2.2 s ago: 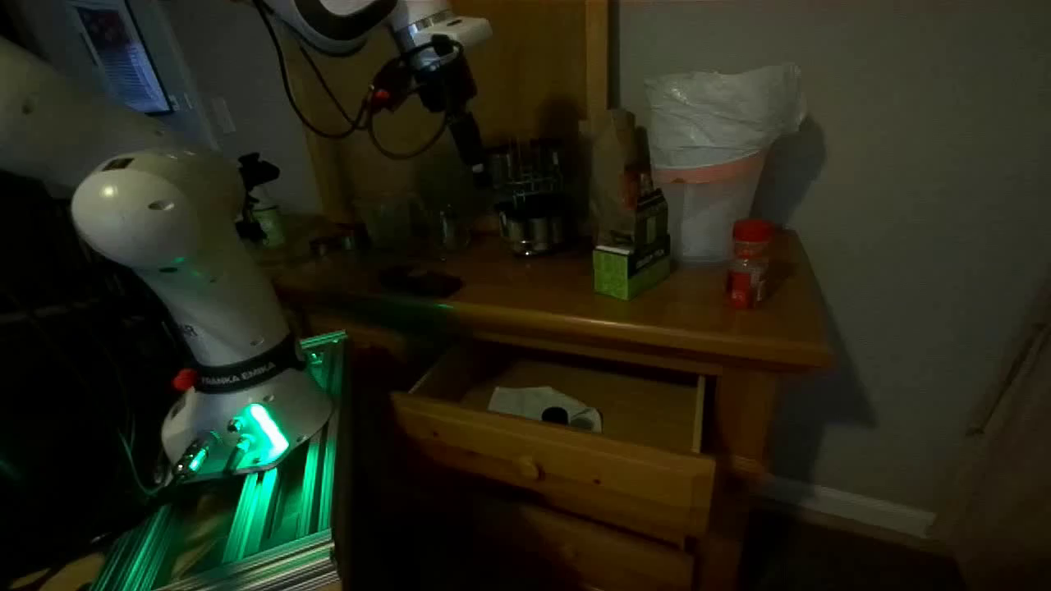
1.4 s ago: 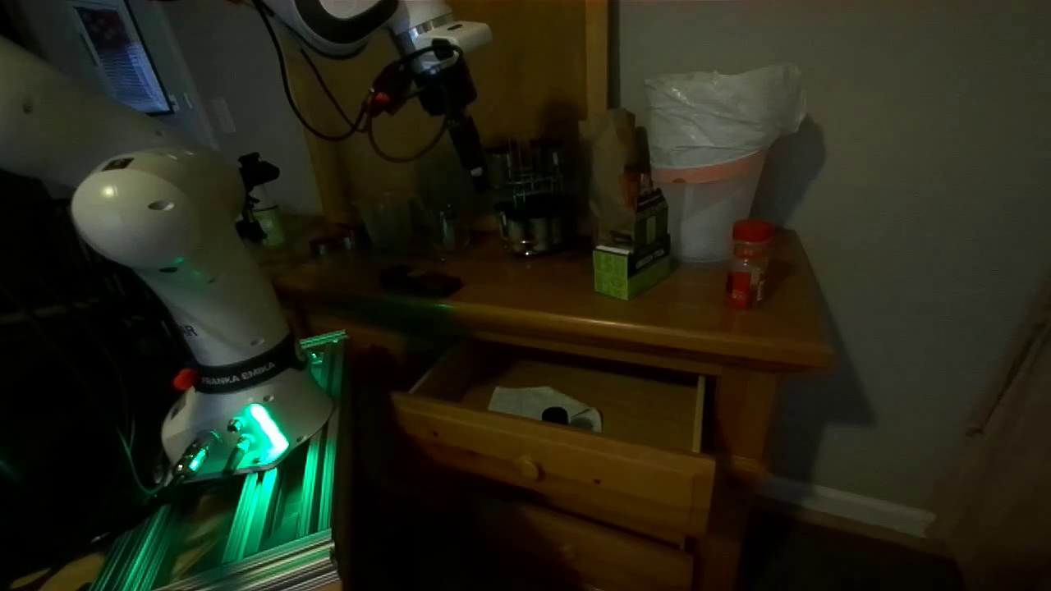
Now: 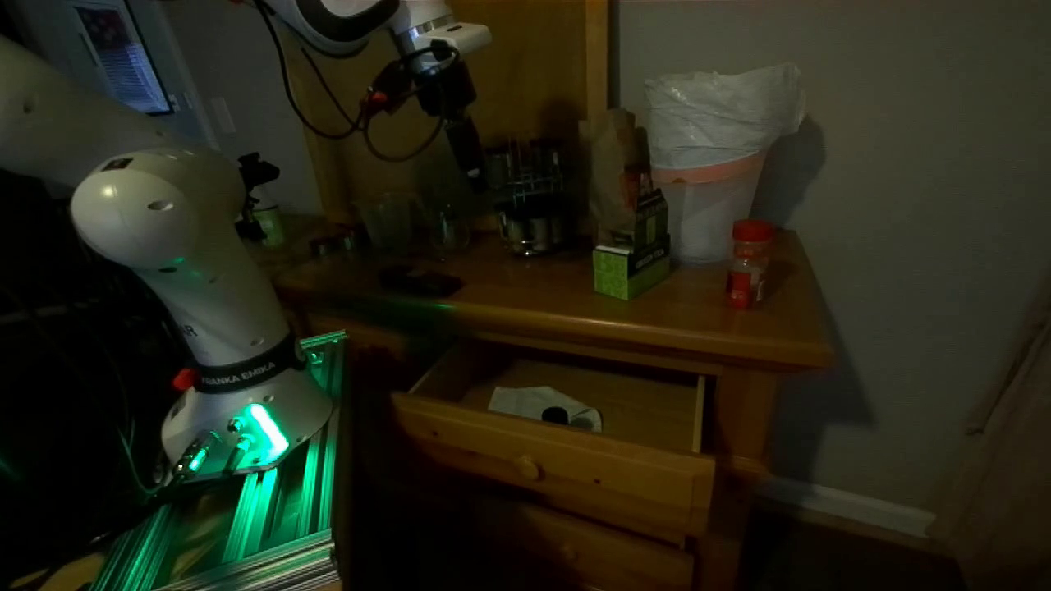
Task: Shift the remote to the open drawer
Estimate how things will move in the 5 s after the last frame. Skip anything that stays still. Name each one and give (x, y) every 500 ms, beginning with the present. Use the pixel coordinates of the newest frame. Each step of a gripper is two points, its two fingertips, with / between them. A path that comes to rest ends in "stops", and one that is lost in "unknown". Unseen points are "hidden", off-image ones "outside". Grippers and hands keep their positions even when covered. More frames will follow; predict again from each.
gripper: (483, 190)/(483, 175) (425, 220)/(437, 209) (389, 218)/(401, 203) (378, 225)/(402, 214) (367, 228)/(395, 214) (387, 255)/(413, 238) (416, 270)/(444, 254) (423, 273)/(451, 256) (428, 272)/(454, 254) (438, 272)/(462, 251) (429, 283)/(452, 263)

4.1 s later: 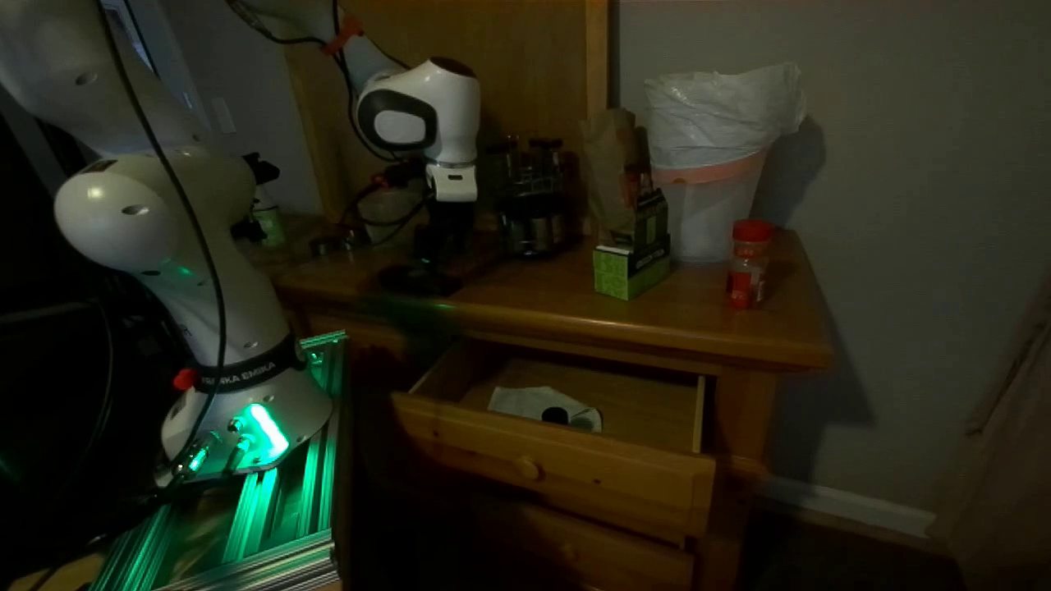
black remote: (420, 281) (420, 281) (420, 281) (420, 281) (419, 281) (423, 280) (441, 277) (470, 274) stops
gripper: (432, 271)/(457, 252) (435, 274)/(458, 253) (431, 286)/(454, 266) (431, 295)/(453, 275) (439, 299)/(462, 279) (449, 292)/(462, 278) (460, 290)/(473, 279) (489, 276)/(505, 268) (491, 282)/(510, 273) (484, 293)/(506, 281) (488, 289)/(502, 280)

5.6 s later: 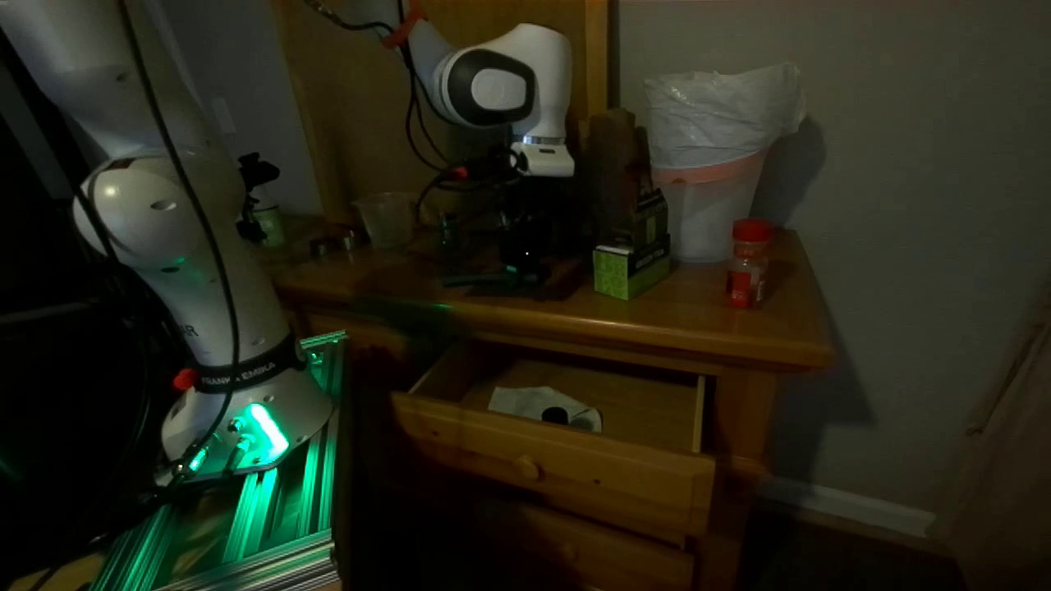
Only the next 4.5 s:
black remote: (493, 279) (479, 311) (443, 341) (455, 352) (472, 367) (490, 383) (489, 384) (479, 381) (472, 380) (468, 378)
gripper: (517, 285)/(531, 277) (505, 323)/(520, 313) (464, 361)/(480, 348) (471, 362)/(483, 344) (495, 387)/(508, 368) (519, 401)/(533, 382) (507, 408)/(525, 395) (498, 400)/(516, 390) (492, 403)/(510, 394) (489, 400)/(518, 383)

